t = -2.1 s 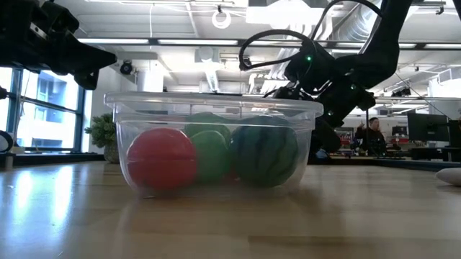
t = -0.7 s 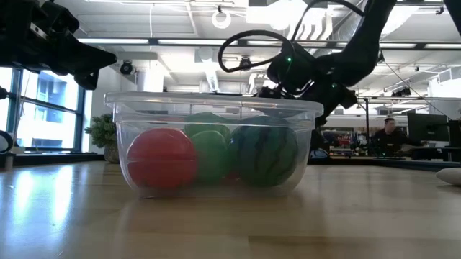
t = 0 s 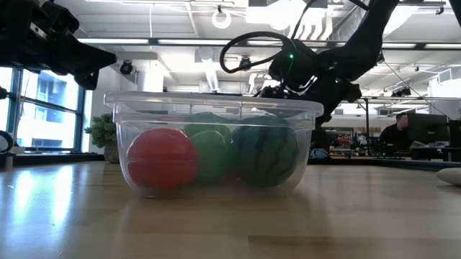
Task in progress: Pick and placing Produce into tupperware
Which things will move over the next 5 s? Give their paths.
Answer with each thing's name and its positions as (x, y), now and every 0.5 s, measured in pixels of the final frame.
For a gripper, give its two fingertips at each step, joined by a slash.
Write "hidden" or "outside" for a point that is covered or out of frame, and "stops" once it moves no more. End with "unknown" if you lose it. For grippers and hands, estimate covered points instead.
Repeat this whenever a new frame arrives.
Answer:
robot's right gripper: (264, 181)/(261, 179) (262, 180)/(260, 178) (259, 177)/(257, 176) (252, 171)/(252, 171) (245, 116)/(245, 116) (257, 44)/(257, 45) (258, 17)/(258, 20) (245, 20)/(244, 24) (255, 115)/(253, 117) (254, 117)/(252, 118) (249, 113)/(247, 117)

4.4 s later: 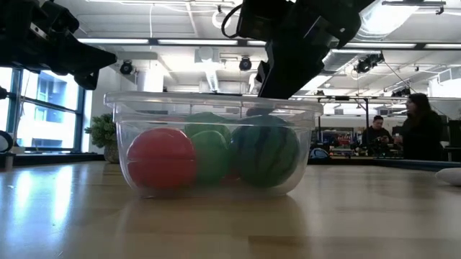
robot's right gripper: (255, 117)/(253, 119) (250, 112)/(247, 117) (249, 113)/(247, 117) (243, 85)/(241, 88) (286, 35)/(285, 36) (335, 44)/(335, 44) (350, 57)/(350, 57) outside outside outside (373, 1)/(373, 1)

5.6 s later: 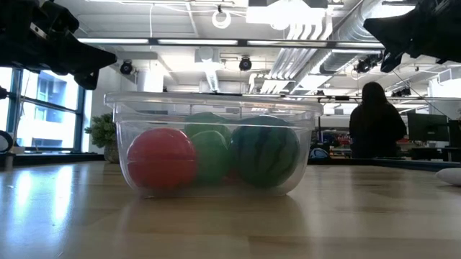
robot's right gripper: (364, 24)/(364, 24) (355, 68)/(355, 68) stops

